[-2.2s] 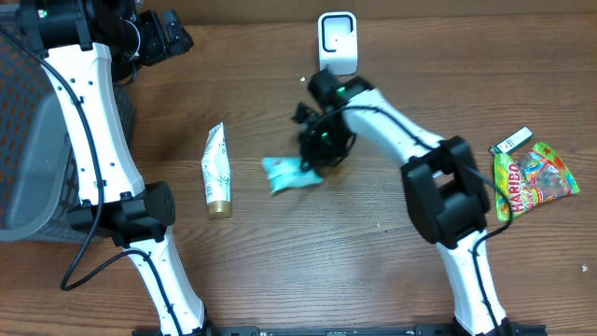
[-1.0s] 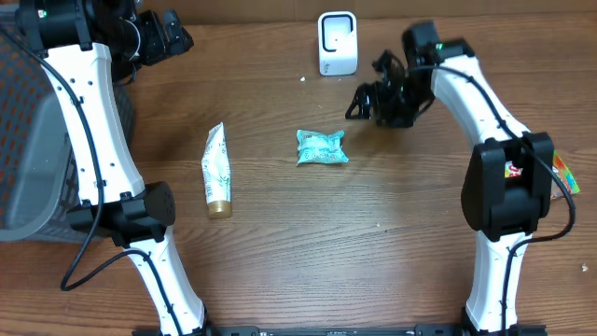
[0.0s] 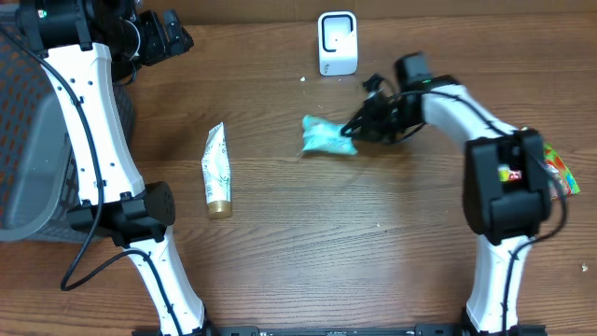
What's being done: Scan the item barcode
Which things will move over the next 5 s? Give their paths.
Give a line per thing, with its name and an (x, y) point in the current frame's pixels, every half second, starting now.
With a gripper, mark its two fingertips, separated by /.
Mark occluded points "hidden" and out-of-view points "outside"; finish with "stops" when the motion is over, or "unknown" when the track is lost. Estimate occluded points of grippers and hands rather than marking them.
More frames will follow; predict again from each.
teal packet: (328, 135) (371, 52) (356, 6) (364, 5) (352, 7) (350, 7) (351, 7) (342, 11) (455, 60) (503, 110) (503, 116)
robot's right gripper: (344, 133)/(344, 133) (388, 58)/(389, 58) (374, 16)/(374, 16) (364, 3)/(364, 3) (350, 17)/(350, 17) (353, 16)/(353, 16) (355, 19)/(355, 19) (362, 33)/(362, 33) (489, 63)/(489, 63) (529, 122)/(536, 126) (505, 89)/(527, 109)

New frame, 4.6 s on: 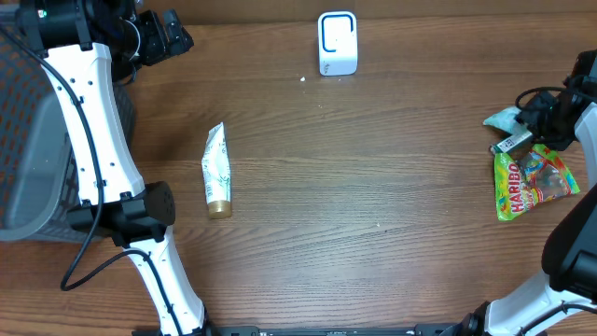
white tube with gold cap: (216, 173) (216, 173) (216, 173) (216, 173) (216, 173) (218, 170) (273, 145) (324, 132) (355, 126) stops
robot's right gripper: (520, 118)/(540, 133) (483, 81)/(505, 101) (309, 98)/(335, 98) (221, 158)/(248, 149) (205, 175)/(237, 160) (221, 183)/(233, 177) (275, 159)/(276, 159) (340, 135)/(340, 135) (355, 138)/(372, 144) (358, 125)/(378, 128) (349, 131)/(372, 131)

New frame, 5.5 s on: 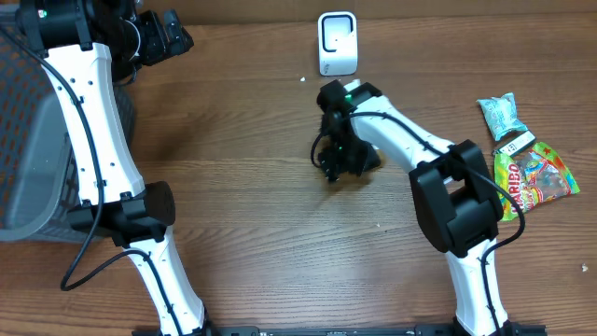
white tube with gold cap: (358, 124) (359, 129) (361, 133) (370, 132) (385, 131) (388, 131) (384, 132) (380, 133) (383, 128) (389, 121) (386, 69)
robot's right gripper: (334, 181)/(361, 171) (407, 139)/(436, 142) (357, 121)/(387, 136) (339, 134)/(371, 155) (370, 147)/(411, 153) (383, 95)/(420, 101) (384, 131)/(401, 134) (370, 143)/(387, 145) (371, 149)/(376, 150) (386, 134)/(389, 134) (378, 74)/(381, 72)

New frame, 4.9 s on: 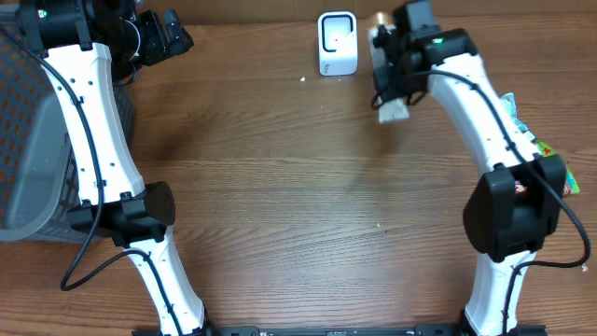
white tube with gold cap: (386, 69) hidden (347, 34) (358, 33) (363, 30) (362, 31) (397, 52) (459, 87) (517, 118) (515, 154) (515, 156)
Haribo candy bag: (534, 181) (534, 181) (534, 181) (534, 181) (534, 181) (534, 181) (534, 181) (534, 181) (534, 183) (537, 193) (538, 195)
robot's right gripper: (385, 85)/(387, 84) (360, 25)/(362, 23) (359, 44)/(360, 42) (374, 40)/(375, 39) (377, 38)/(378, 36) (376, 40)/(377, 38) (371, 56)/(372, 54) (475, 98)/(477, 99) (518, 118)/(521, 121) (485, 105)/(516, 142) (438, 88)/(484, 106)

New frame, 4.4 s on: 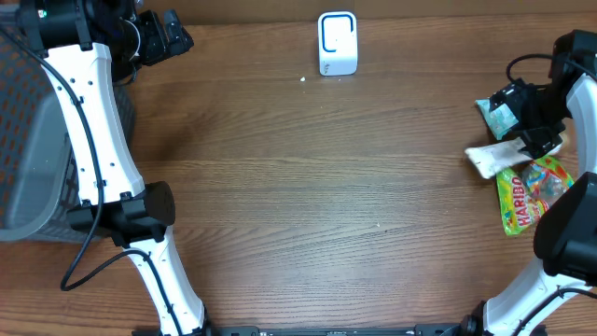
robot's left gripper: (144, 64)/(188, 43) (144, 64)/(188, 43) (144, 64)/(188, 43) (144, 64)/(188, 43) (144, 64)/(188, 43) (144, 64)/(188, 43) (144, 64)/(188, 43) (144, 65)/(188, 44) (117, 54)/(172, 38) (142, 175)/(197, 170) (160, 194)/(212, 193)
robot's right gripper: (490, 112)/(519, 149) (446, 85)/(489, 109) (434, 101)/(484, 110) (436, 80)/(492, 80) (442, 144)/(497, 134) (436, 188)/(485, 183) stops

